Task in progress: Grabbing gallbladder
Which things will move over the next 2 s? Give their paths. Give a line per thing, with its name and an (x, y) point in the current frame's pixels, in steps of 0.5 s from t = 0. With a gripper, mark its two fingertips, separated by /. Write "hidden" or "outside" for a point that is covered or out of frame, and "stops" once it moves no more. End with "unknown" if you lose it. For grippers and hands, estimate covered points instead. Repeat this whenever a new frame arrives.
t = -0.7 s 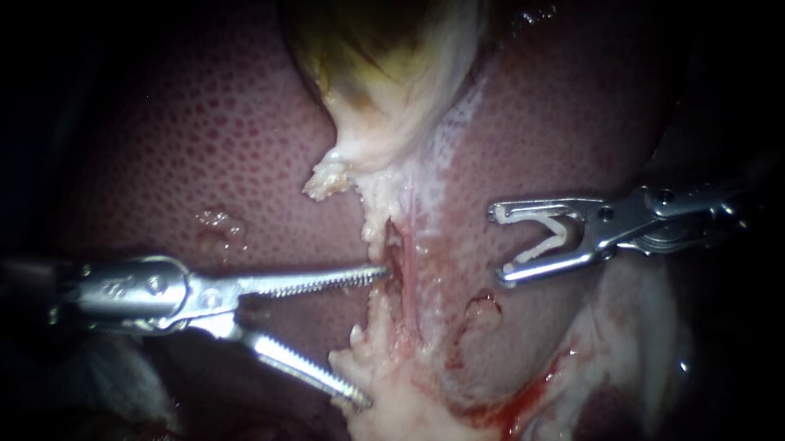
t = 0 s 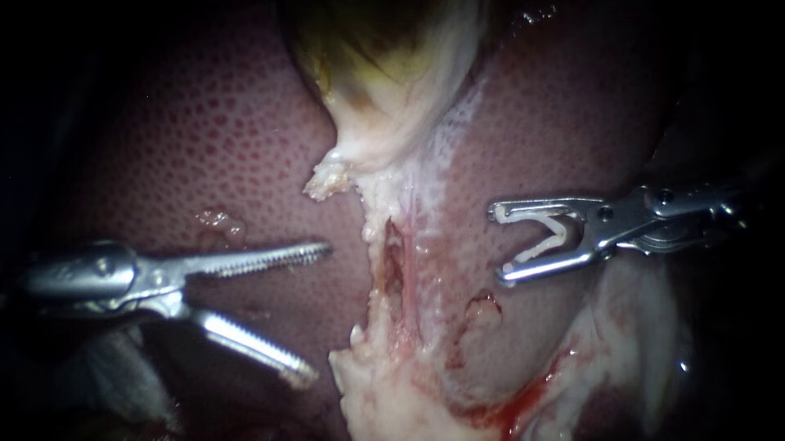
left gripper: (330, 250)/(314, 380) (304, 153)/(301, 281) (320, 132)/(326, 220) (349, 160)/(355, 191) (332, 154)/(334, 169)

